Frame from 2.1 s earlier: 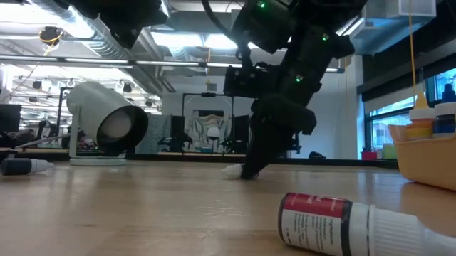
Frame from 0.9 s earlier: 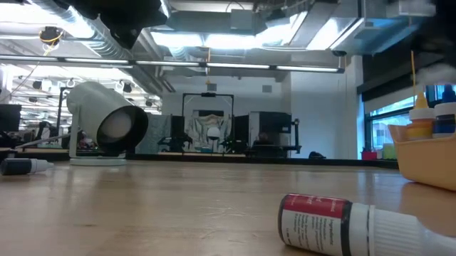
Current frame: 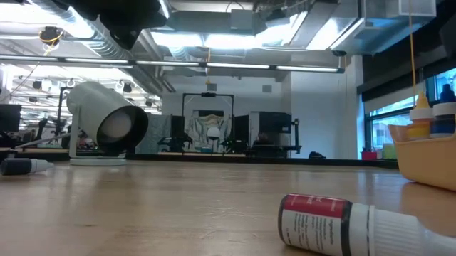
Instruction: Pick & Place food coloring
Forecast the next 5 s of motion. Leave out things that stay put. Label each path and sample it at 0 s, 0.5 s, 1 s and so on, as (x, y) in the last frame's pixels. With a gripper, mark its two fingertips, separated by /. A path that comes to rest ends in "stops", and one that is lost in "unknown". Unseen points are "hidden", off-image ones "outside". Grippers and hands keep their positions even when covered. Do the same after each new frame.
black food coloring bottle: (26, 166) (26, 166) (26, 166) (26, 166) (26, 166) (26, 166) (26, 166) (26, 166) (26, 166) (26, 166) (62, 162)
robot's left gripper: (165, 21)/(159, 10) (164, 21)/(159, 11) (164, 21)/(159, 11) (163, 21)/(157, 10) (115, 101)/(116, 94) (67, 136)/(70, 134) (66, 137)/(67, 135) (63, 138)/(65, 135) (42, 152)/(44, 152) (29, 173)/(30, 176) (61, 163)/(61, 164)
robot's right gripper: outside outside outside outside/(431, 40) (327, 30)/(308, 43) (287, 29)/(275, 40) (287, 30)/(275, 39) stops

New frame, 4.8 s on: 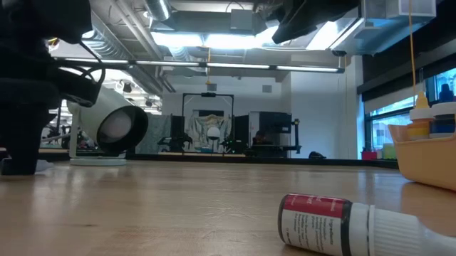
black food coloring bottle: (26, 166) (116, 156) (206, 146) (239, 149) (234, 161) (237, 169) stops
robot's left gripper: (33, 174)/(33, 175) (147, 114)/(149, 112) (241, 122)/(242, 121) (234, 166)/(235, 167) (235, 166)/(236, 166) (221, 154)/(223, 154) (211, 72)/(211, 64) (186, 32)/(180, 17) (183, 40)/(177, 27) (181, 44)/(175, 32) (181, 45)/(175, 33)
robot's right gripper: (289, 31)/(276, 41) (291, 34)/(277, 43) (318, 60)/(305, 68) (337, 73)/(324, 81) (337, 73)/(324, 81) (336, 73)/(323, 81) (294, 37)/(281, 46) (242, 47)/(236, 55) (231, 135)/(227, 135) (236, 165)/(232, 162) (238, 171)/(235, 168)

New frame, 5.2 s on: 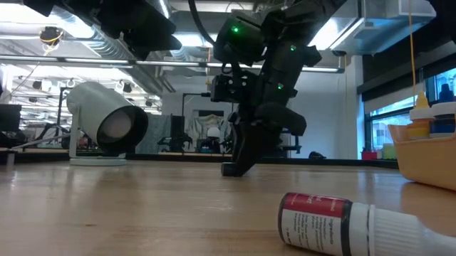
black food coloring bottle: (237, 169) (247, 141) (334, 73) hidden hidden hidden hidden hidden hidden hidden hidden
robot's left gripper: (181, 45)/(175, 33) (181, 45)/(175, 33) (180, 48)/(174, 35) (180, 48)/(174, 36) (180, 48)/(174, 35) (180, 48)/(174, 35) (179, 47)/(173, 34) (111, 75)/(94, 63) (59, 89)/(61, 73) (28, 108)/(46, 100) outside
robot's right gripper: (238, 176)/(235, 173) (237, 164)/(234, 162) (309, 71)/(300, 77) outside outside outside outside (440, 70)/(422, 79) (324, 37)/(313, 47) (302, 47)/(295, 53) (300, 81)/(291, 82)

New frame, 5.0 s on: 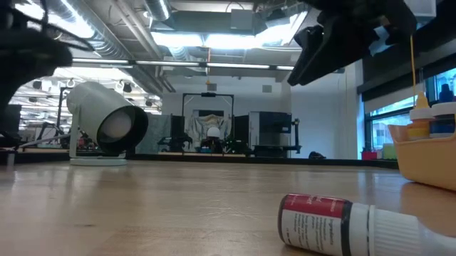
white-labeled food coloring bottle: hidden hidden hidden hidden hidden (43, 133) (215, 67) (261, 112) (265, 158) (264, 168) (264, 170)
robot's left gripper: outside outside outside outside outside (47, 145)/(54, 143) (221, 71)/(225, 65) (264, 113)/(267, 112) (265, 166)/(268, 166) (264, 171)/(267, 171) (261, 171)/(267, 171)
robot's right gripper: (300, 81)/(291, 82) (300, 83)/(291, 83) (301, 84)/(291, 84) (302, 85)/(292, 84) (303, 86)/(293, 85) (307, 86)/(297, 85) (371, 33)/(352, 44) (385, 30)/(367, 44) stops

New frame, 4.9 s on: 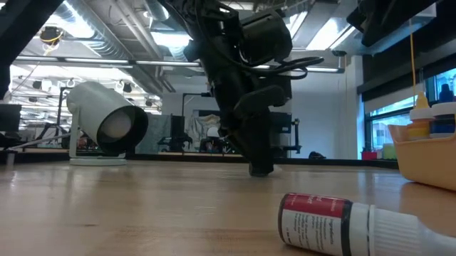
white-labeled food coloring bottle: (264, 170) (262, 170) (258, 170) (258, 170) (258, 164) (258, 150) (349, 85) hidden hidden hidden hidden
robot's left gripper: (263, 171)/(268, 171) (242, 120)/(242, 118) (211, 51)/(202, 33) (192, 38)/(183, 20) (191, 40)/(182, 23) (191, 42)/(182, 25) (191, 42)/(182, 25) (191, 43)/(182, 26) (191, 45)/(183, 26) (191, 46)/(184, 27) (191, 42)/(182, 21)
robot's right gripper: (384, 31)/(366, 44) (359, 4)/(339, 17) (303, 54)/(290, 57) (253, 117)/(252, 116) (258, 167)/(257, 163) (260, 174)/(259, 173) (323, 91)/(318, 94) outside outside outside outside

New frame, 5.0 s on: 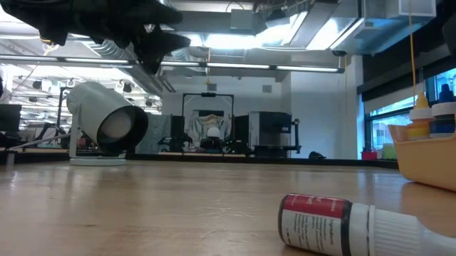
red-labeled food coloring bottle: (365, 230) (365, 230) (365, 230) (365, 230) (365, 230) (350, 218) (358, 134) (367, 46) (361, 37) (363, 36) (419, 63)
robot's left gripper: (191, 42)/(182, 21) outside outside (301, 37)/(273, 3) (307, 163)/(289, 165) (317, 215)/(308, 230) (319, 200)/(317, 208) (352, 56)/(358, 51) (350, 45)/(356, 41) (351, 43)/(358, 38) (316, 49)/(320, 45)
robot's right gripper: outside outside outside/(446, 71) outside/(440, 70) outside/(440, 68) outside/(440, 68) outside/(440, 67) (427, 16)/(398, 33) (373, 28)/(354, 37) (367, 35)/(360, 38) (385, 37)/(377, 41)

